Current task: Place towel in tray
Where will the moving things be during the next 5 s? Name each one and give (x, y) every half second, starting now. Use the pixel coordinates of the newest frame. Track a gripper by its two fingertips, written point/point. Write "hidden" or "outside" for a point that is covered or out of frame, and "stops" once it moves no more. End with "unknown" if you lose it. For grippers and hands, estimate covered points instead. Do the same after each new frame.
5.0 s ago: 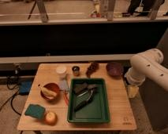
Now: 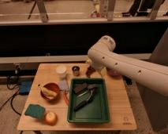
robot's right gripper: (101, 76)/(86, 64) (97, 75)/(82, 64) (94, 74)/(78, 64) (90, 73)/(74, 65) (86, 73)/(69, 66) (81, 72)/(64, 67) (77, 73)/(60, 68) (75, 74)/(58, 70) (73, 74)/(56, 71) (70, 75)/(53, 73) (69, 76)/(52, 74)

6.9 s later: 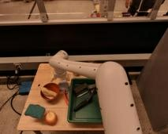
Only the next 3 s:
robot's right gripper: (67, 82)/(51, 83) (65, 83)/(53, 84) (67, 84)/(55, 84) (69, 84)/(57, 84) (67, 84)/(60, 84) (63, 84)/(62, 84) (62, 81)/(61, 81)

